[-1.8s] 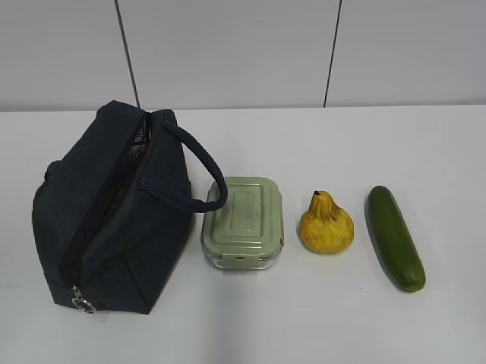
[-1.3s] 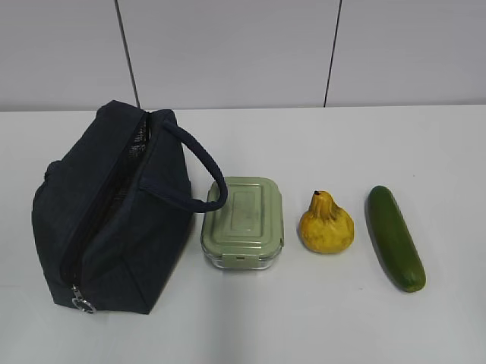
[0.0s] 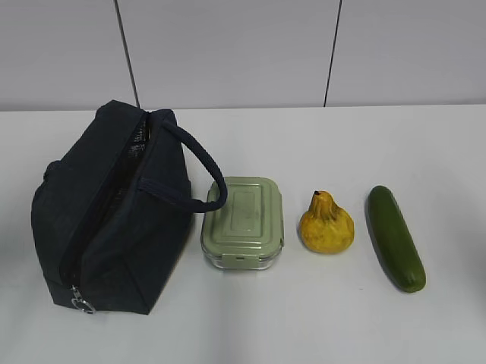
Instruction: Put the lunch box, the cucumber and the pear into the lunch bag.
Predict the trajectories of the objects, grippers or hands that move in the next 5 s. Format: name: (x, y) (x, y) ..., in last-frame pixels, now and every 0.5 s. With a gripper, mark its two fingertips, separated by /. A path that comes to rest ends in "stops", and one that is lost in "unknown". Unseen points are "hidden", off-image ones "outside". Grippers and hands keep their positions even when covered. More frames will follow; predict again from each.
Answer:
dark blue lunch bag: (115, 210) (115, 210) (115, 210) (115, 210) (115, 209) (115, 209) (115, 209) (115, 207) (121, 204) (126, 202) (126, 202)
green cucumber: (396, 239) (396, 239) (396, 239) (396, 239) (396, 239) (396, 239) (396, 239) (396, 239) (362, 167) (259, 110) (137, 104)
robot's left gripper: outside (47, 182)/(61, 183) (35, 191)/(50, 194) (47, 205)/(62, 207) (56, 203)/(57, 203) (56, 203)/(56, 203) (56, 201)/(56, 201) (56, 198)/(57, 198) (66, 192)/(66, 192) (74, 185)/(74, 185) (74, 185)/(74, 185)
robot's right gripper: outside (482, 168)/outside (452, 192)/outside (432, 192)/(469, 190) (417, 188)/(453, 187) (388, 182)/(422, 184) (377, 217)/(411, 220) (371, 242)/(402, 242) (355, 181)/(381, 184) (200, 69)/(228, 83) (115, 85)/(146, 102)

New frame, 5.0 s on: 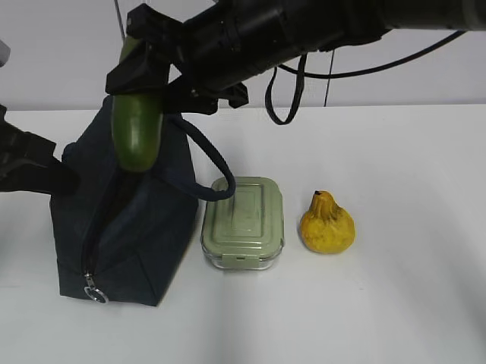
yellow pear: (327, 225) (327, 225) (327, 225) (327, 225) (327, 225) (327, 225) (327, 225) (325, 225) (232, 188) (139, 151) hidden
green cucumber: (137, 102) (131, 123) (130, 144) (142, 158) hidden hidden hidden hidden hidden hidden hidden
robot's right gripper: (116, 85)/(147, 102) (109, 115)/(141, 130) (111, 135)/(147, 148) (115, 128)/(157, 140) (180, 108)/(218, 114) (306, 167)/(340, 154) (306, 207)/(336, 194) (319, 209)/(328, 204) (240, 103)/(251, 101) (127, 108)/(139, 105) (136, 159)/(155, 151)

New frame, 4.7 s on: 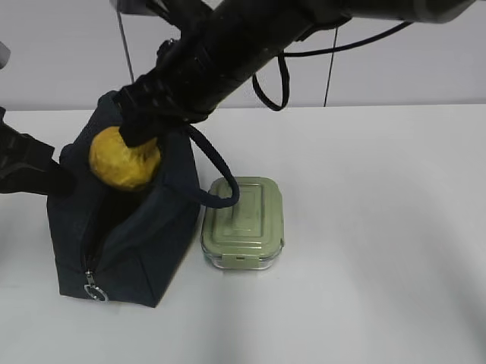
green-lidded lunch box: (242, 222) (242, 222) (242, 222) (242, 222) (242, 222) (242, 222) (242, 222) (242, 222) (242, 222) (239, 223) (257, 219)
robot's right gripper: (132, 137)/(144, 133) (124, 149)/(154, 137) (141, 106)/(167, 95) (151, 102)/(172, 92) (239, 133)/(263, 128) (303, 171)/(318, 181) (284, 202)/(302, 220) (272, 202)/(289, 222) (254, 207)/(274, 226) (254, 215)/(270, 228) (272, 209)/(284, 220)

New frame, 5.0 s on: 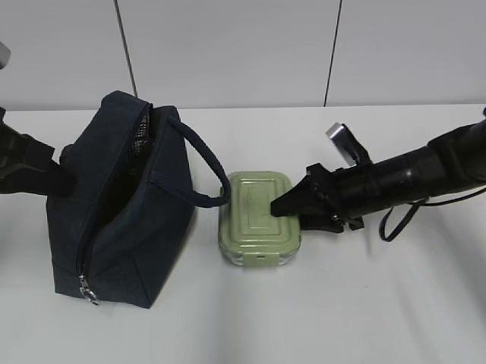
dark blue lunch bag: (122, 201) (122, 201) (122, 201) (128, 202) (134, 202) (129, 202) (128, 201) (151, 198) (174, 196) (198, 193) (223, 197)
green-lidded lunch box: (259, 218) (275, 123) (171, 96) (159, 142) (163, 184) (141, 197) (148, 201) (169, 199) (191, 197) (213, 196) (242, 207)
robot's left gripper: (70, 187)/(70, 187) (70, 187)/(70, 187) (70, 187)/(70, 187) (70, 186)/(71, 186) (71, 185)/(71, 185) (70, 184)/(70, 184) (70, 184)/(70, 184) (70, 184)/(70, 184) (74, 187)/(74, 187) (143, 172)/(143, 172) (149, 149)/(166, 151)
robot's right gripper: (277, 206)/(290, 217) (297, 113)/(308, 128) (172, 58)/(193, 76) (185, 134)/(211, 140) (171, 166)/(197, 172) (126, 170)/(162, 174) (136, 129)/(175, 126) (170, 158)/(205, 151) (197, 153)/(197, 153) (273, 163)/(273, 162) (257, 150)/(285, 141)

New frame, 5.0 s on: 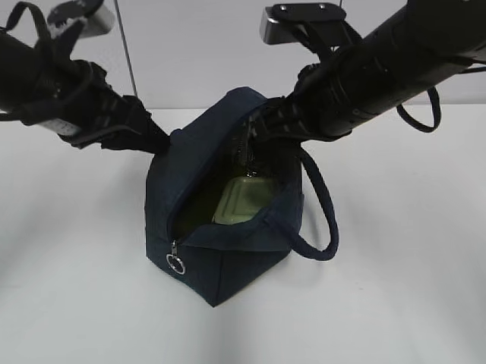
robot's left gripper: (147, 142)/(165, 144) (57, 148)/(83, 157) outside/(7, 192) outside/(19, 218) outside/(21, 221) stops
robot's right gripper: (254, 145)/(286, 135) (261, 159)/(298, 139) (203, 316)/(239, 270) (166, 334)/(199, 295) (165, 296)/(194, 271) (154, 286)/(181, 263) (164, 280)/(191, 259) (175, 273)/(188, 263) (171, 271)/(183, 261) (170, 270)/(183, 261) (179, 267)/(179, 267)

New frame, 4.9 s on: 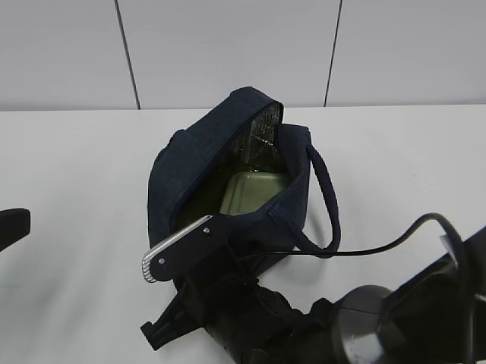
dark blue lunch bag: (229, 193) (230, 193) (232, 193) (234, 195) (234, 195) (234, 195) (236, 196) (238, 196) (239, 196) (241, 197) (241, 204)
robot's left gripper: outside/(21, 221) outside/(21, 221) (41, 227)/(56, 235) (109, 208)/(121, 220) (138, 212)/(145, 230) (150, 213)/(160, 229) (179, 221)/(182, 226) (181, 223)/(182, 224) (183, 220)/(183, 221) (182, 224)/(182, 225) (179, 224)/(180, 225)
robot's right gripper: (179, 264)/(179, 264) (178, 263)/(178, 263) (187, 199)/(187, 199) (193, 197)/(193, 197) (191, 201)/(191, 201) (192, 202)/(192, 202) (191, 205)/(191, 205) (200, 151)/(200, 151) (249, 91)/(249, 91) (302, 73)/(302, 73) (305, 128)/(305, 128)

